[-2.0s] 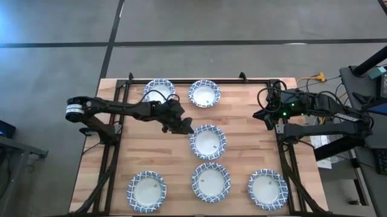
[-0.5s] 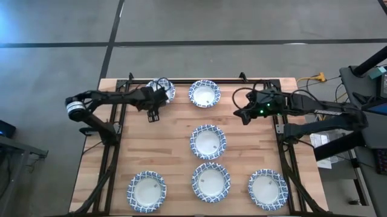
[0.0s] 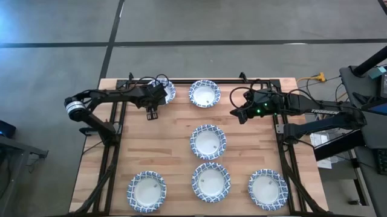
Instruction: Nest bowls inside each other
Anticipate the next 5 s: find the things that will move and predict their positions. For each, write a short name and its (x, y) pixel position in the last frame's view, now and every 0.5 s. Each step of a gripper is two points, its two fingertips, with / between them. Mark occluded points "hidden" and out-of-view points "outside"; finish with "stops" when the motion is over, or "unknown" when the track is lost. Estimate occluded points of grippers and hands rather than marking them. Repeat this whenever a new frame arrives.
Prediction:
blue-patterned white paper bowl: (160, 92) (155, 91) (174, 96) (195, 123) (212, 128) (216, 135) (212, 137) (210, 141) stops
robot's left gripper: (154, 102)/(154, 105) (153, 102)/(153, 102) (162, 102)/(162, 102) (178, 127)/(178, 127) (196, 132)/(196, 132) (201, 139)/(201, 139) (198, 141)/(198, 141) (197, 147)/(197, 147) (196, 145)/(194, 147) (196, 142)/(194, 145) (185, 154)/(185, 160)
robot's right gripper: (231, 113)/(232, 112) (230, 112)/(231, 111) (230, 112)/(231, 111) (232, 112)/(233, 111) (244, 116)/(245, 115) (253, 117)/(253, 116) (254, 118)/(254, 116) (254, 118)/(254, 117) stops

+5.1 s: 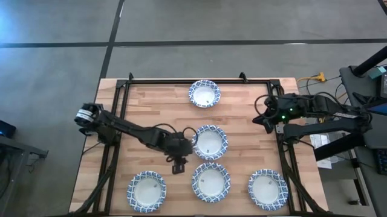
blue-patterned white paper bowl: (204, 93) (204, 93) (204, 93) (204, 93) (204, 93) (204, 93) (201, 92) (195, 91) (190, 90) stops
robot's left gripper: (189, 156)/(189, 161) (193, 150)/(193, 150) (196, 148)/(196, 148) (196, 147)/(196, 147) (184, 134)/(184, 134) (170, 129)/(170, 129) stops
robot's right gripper: (253, 121)/(253, 120) (243, 122)/(243, 122) (242, 128)/(243, 127) (242, 127)/(242, 126) (219, 122)/(220, 120) (216, 103)/(220, 106) (209, 98)/(212, 101) (210, 96)/(213, 99) (202, 92)/(205, 95) (199, 93)/(201, 94) (198, 93)/(198, 94)

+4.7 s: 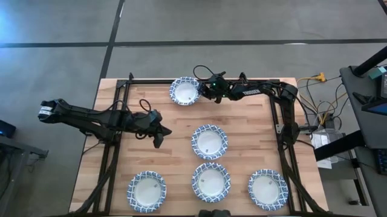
blue-patterned white paper bowl: (185, 91) (189, 91) (196, 96) (213, 118) (214, 131) (211, 139) (206, 143) stops
robot's right gripper: (199, 93)/(199, 93) (198, 91)/(198, 91) (208, 92)/(208, 92) (230, 115)/(230, 115) (233, 132)/(233, 132) (225, 135)/(226, 135) (221, 140)/(221, 140) (220, 139)/(222, 139) (221, 138)/(223, 136) (211, 145)/(212, 143) (202, 141)/(203, 140)

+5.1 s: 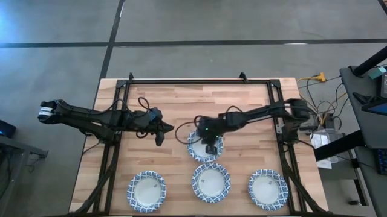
blue-patterned white paper bowl: (205, 145) (206, 144) (206, 140) (207, 135) stops
blue-patterned white paper bowl: (205, 145) (206, 143) (206, 139) (207, 135) stops
blue-patterned white paper bowl: (205, 145) (206, 144) (206, 140) (207, 136) stops
robot's left gripper: (174, 127)/(174, 127) (174, 128)/(174, 128) (174, 128)/(174, 128) (173, 129)/(173, 129) (174, 132)/(174, 132) (175, 135)/(175, 135) stops
robot's right gripper: (202, 143)/(202, 142) (205, 144)/(205, 143) (205, 133)/(205, 132) (233, 135)/(233, 135) (263, 161)/(263, 159) (263, 170)/(263, 164) (261, 178)/(260, 171) (267, 183)/(265, 178) (268, 183)/(266, 179) (267, 182)/(267, 180) (269, 182)/(269, 182)

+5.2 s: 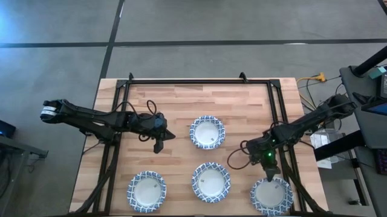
blue-patterned white paper bowl: (272, 196) (235, 172) (213, 128) (205, 132) stops
robot's left gripper: (175, 137)/(175, 137) (176, 136)/(176, 136) (178, 134)/(178, 134) (179, 133)/(179, 133) (179, 133)/(179, 133) (179, 133)/(179, 133) (179, 134)/(179, 134) (186, 164)/(186, 164) (195, 176)/(195, 176) (194, 178)/(194, 178) (192, 179)/(192, 179)
robot's right gripper: (269, 182)/(269, 182) (243, 156)/(243, 156) (227, 122)/(227, 122) (217, 125)/(217, 125) (218, 127)/(218, 127) (217, 127)/(219, 127) (221, 126)/(224, 125) (237, 150)/(240, 148) (238, 163)/(241, 163) (228, 176)/(231, 175) (224, 177)/(227, 176)

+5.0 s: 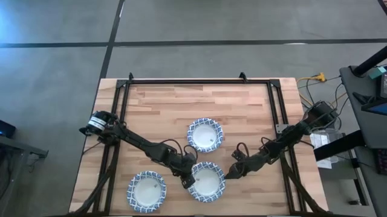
blue-patterned white paper bowl: (206, 181) (202, 181) (202, 182) (202, 183) (201, 184) (194, 182) (195, 184) (195, 184) (194, 185) (197, 167) (204, 131)
robot's left gripper: (192, 179)/(192, 179) (190, 178)/(190, 178) (190, 178)/(190, 178) (190, 176)/(190, 176) (192, 176)/(192, 176) (195, 178)/(195, 178) (196, 177)/(196, 177) (197, 177)/(197, 177) (199, 177)/(199, 177) (188, 150)/(188, 150) (168, 142)/(168, 142)
robot's right gripper: (224, 178)/(227, 176) (221, 176)/(223, 175) (216, 173)/(219, 172) (217, 174)/(219, 173) (217, 174)/(219, 173) (215, 175)/(217, 173) (212, 181)/(215, 179) (208, 185)/(210, 183) (208, 182)/(208, 182) (207, 164)/(207, 164) (219, 124)/(219, 124)

